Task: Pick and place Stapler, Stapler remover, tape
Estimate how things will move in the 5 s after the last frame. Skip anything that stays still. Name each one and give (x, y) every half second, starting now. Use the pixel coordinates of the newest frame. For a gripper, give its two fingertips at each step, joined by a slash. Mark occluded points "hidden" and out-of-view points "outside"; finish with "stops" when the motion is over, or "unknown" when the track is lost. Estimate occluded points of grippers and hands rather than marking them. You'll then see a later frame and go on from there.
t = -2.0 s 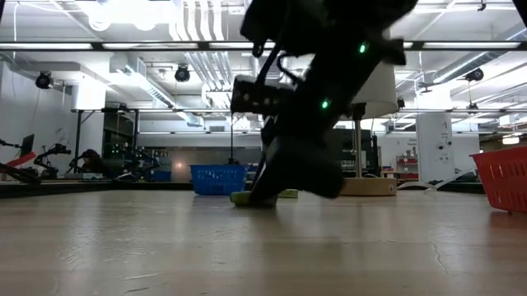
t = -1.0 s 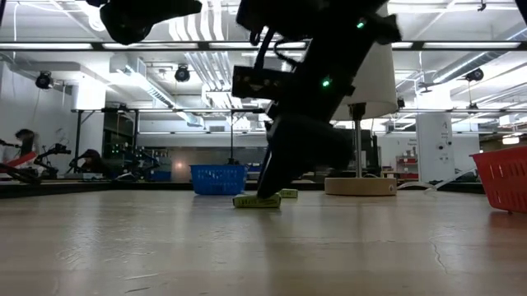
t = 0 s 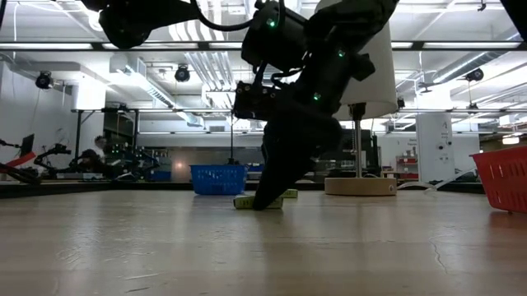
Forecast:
small green box: (258, 201) (259, 188) (259, 121) (249, 22) (241, 2) (232, 30) (220, 104) (208, 178) (204, 207) stops
robot's left gripper: (195, 10)/outside (192, 20)/outside outside outside outside outside outside (192, 13)/(190, 12) (210, 106)/(201, 100) (206, 185)/(186, 188) (220, 213)/(204, 223)
robot's right gripper: (259, 215)/(258, 212) (260, 211)/(258, 209) (259, 127)/(253, 137) outside/(241, 18) outside outside outside/(243, 14) (336, 33)/(312, 78) (407, 121)/(373, 155) (387, 44)/(357, 77) (378, 2)/(352, 34)

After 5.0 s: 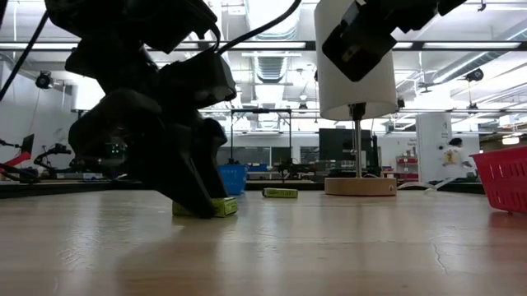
small green box: (205, 207) (194, 206) (89, 140) hidden hidden hidden hidden hidden hidden hidden hidden
robot's left gripper: (220, 213)/(204, 223) (213, 210)/(205, 214) (127, 163)/(115, 157) outside outside outside outside (167, 43)/(157, 25) (248, 117)/(246, 111) (284, 162)/(285, 164) (278, 189)/(280, 192)
robot's right gripper: (378, 2)/(352, 34) (372, 7)/(350, 34) (373, 10)/(350, 35) (371, 12)/(351, 33) (364, 7)/(349, 24) (360, 6)/(348, 19) (359, 1)/(345, 17) outside outside outside outside

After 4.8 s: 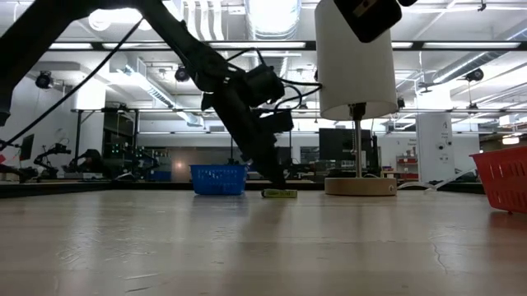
small green box: (280, 193) (276, 194) (276, 194) (276, 194) (279, 194) (279, 193) (236, 168) (110, 107) (1, 61) hidden hidden
robot's left gripper: (279, 184)/(281, 186) (277, 181)/(278, 182) (267, 187)/(265, 189) (271, 189)/(270, 192) (271, 191)/(269, 194) (271, 192)/(271, 193) (245, 175)/(242, 173) (108, 90)/(101, 80) outside outside outside
robot's right gripper: outside outside outside outside outside outside outside outside outside outside outside/(348, 0)

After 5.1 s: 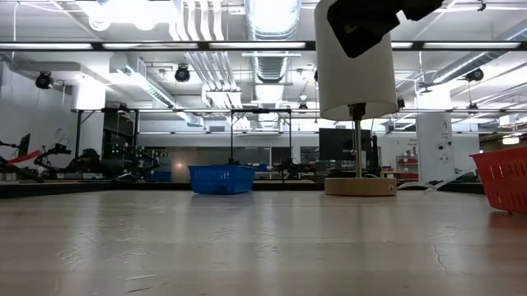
robot's left gripper: outside (168, 79)/(168, 79) (214, 69)/(214, 69) (161, 55)/(161, 54) (129, 55)/(128, 54) (123, 76)/(123, 76) (125, 83)/(123, 82) stops
robot's right gripper: outside/(340, 8) (310, 44)/(309, 45) (308, 53)/(308, 53) (382, 49)/(382, 49) (418, 54)/(418, 54) (423, 66)/(423, 66) (421, 70)/(421, 70) stops

